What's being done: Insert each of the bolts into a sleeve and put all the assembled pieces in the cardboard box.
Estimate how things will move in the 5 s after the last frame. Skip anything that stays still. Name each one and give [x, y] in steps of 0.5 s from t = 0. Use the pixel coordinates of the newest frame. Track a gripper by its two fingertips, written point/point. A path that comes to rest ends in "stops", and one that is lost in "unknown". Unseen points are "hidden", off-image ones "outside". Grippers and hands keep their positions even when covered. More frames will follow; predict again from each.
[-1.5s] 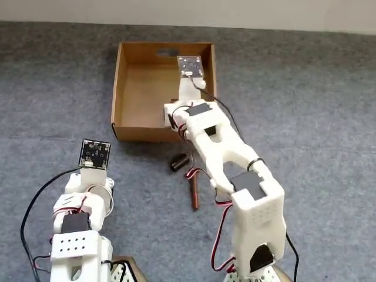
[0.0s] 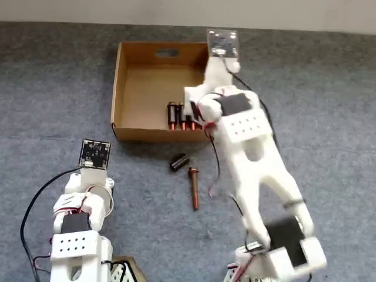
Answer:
right gripper: [192, 112]/[207, 112] [183, 138]/[198, 135] [174, 165]/[189, 159] [170, 170]/[184, 162] [173, 168]/[185, 158] [176, 167]/[183, 158] [177, 168]/[185, 161] [221, 168]/[231, 165] [234, 170]/[245, 167] [238, 173]/[248, 170] [241, 176]/[251, 172]

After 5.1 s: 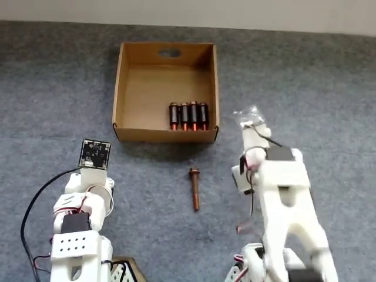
copper-coloured bolt: [194, 188] [194, 188] [194, 188] [194, 188] [194, 188] [191, 187] [175, 185] [160, 183] [147, 182] [148, 182] [144, 180]
left gripper: [98, 193]/[103, 193] [127, 182]/[137, 186] [157, 171]/[170, 179] [174, 169]/[188, 177] [183, 174]/[196, 180] [188, 178]/[200, 182] [174, 175]/[184, 180] [160, 173]/[168, 177] [148, 172]/[155, 175] [149, 173]/[156, 176] [145, 169]/[152, 173]
right gripper: [242, 176]/[252, 172] [249, 175]/[259, 174] [256, 173]/[266, 175] [259, 173]/[269, 176] [259, 173]/[269, 176] [259, 173]/[268, 176] [259, 173]/[268, 176] [258, 174]/[268, 177] [258, 175]/[267, 177] [257, 175]/[267, 177] [242, 168]/[252, 169]

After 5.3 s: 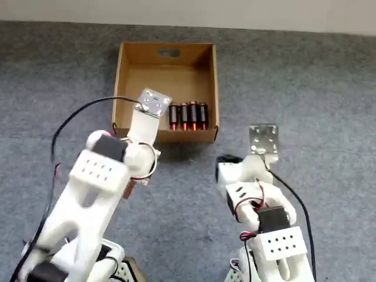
black sleeve: hidden [198, 138] [185, 130] hidden hidden hidden hidden hidden [176, 135] [183, 133] [211, 100]
copper-coloured bolt: [135, 176] [128, 112] [128, 79] [165, 87] [183, 91] [187, 92] [182, 103] [171, 123] [176, 136] [183, 134] [212, 102]
left gripper: [136, 164]/[143, 167] [121, 106]/[134, 108] [122, 71]/[136, 70] [160, 79]/[174, 80] [177, 83]/[191, 84] [182, 83]/[194, 85] [176, 95]/[190, 98] [165, 116]/[177, 119] [149, 134]/[164, 137] [96, 161]/[105, 162] [84, 189]/[90, 189]
right gripper: [219, 159]/[230, 157] [190, 137]/[205, 133] [177, 130]/[192, 125] [178, 125]/[193, 120] [179, 124]/[194, 119] [179, 125]/[194, 120] [177, 127]/[192, 123] [169, 132]/[183, 126] [170, 132]/[184, 126] [174, 132]/[190, 126] [201, 99]/[220, 97]

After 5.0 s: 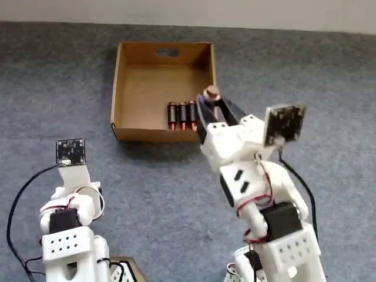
black sleeve: [211, 100] hidden hidden hidden hidden hidden hidden [162, 116] stops
copper-coloured bolt: [212, 102] [189, 108] [166, 113] hidden hidden hidden hidden [162, 117] stops
left gripper: [84, 189]/[90, 189] [88, 191]/[94, 191] [92, 193]/[98, 193] stops
right gripper: [201, 99]/[220, 97] [181, 105]/[196, 104] [161, 111]/[173, 110] [156, 113]/[168, 112] [156, 114]/[168, 113] [155, 115]/[168, 114] [173, 111]/[187, 110] [195, 104]/[210, 105] [215, 119]/[231, 120] [219, 147]/[229, 147] [215, 170]/[220, 169]

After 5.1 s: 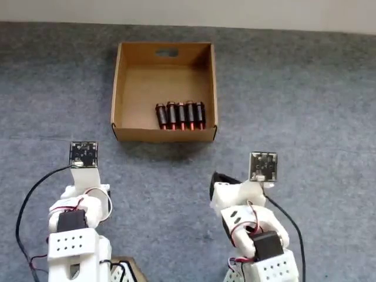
left gripper: [93, 193]/[99, 193] [93, 193]/[99, 193] [93, 193]/[99, 193] [93, 193]/[99, 193] [93, 193]/[99, 193] [93, 193]/[99, 193] [97, 196]/[103, 196] [102, 195]/[108, 196] [107, 204]/[113, 205] stops
right gripper: [214, 175]/[219, 173] [216, 199]/[222, 199] [216, 201]/[222, 201] [216, 201]/[222, 201] [216, 201]/[222, 201] [216, 201]/[222, 201] [216, 201]/[222, 201] [216, 201]/[222, 201] [216, 201]/[222, 201] [217, 203]/[223, 202] [231, 200]/[237, 200]

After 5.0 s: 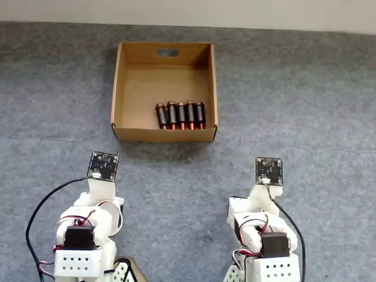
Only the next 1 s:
left gripper: [106, 204]/[112, 205] [110, 204]/[116, 205] [117, 205]/[123, 207]

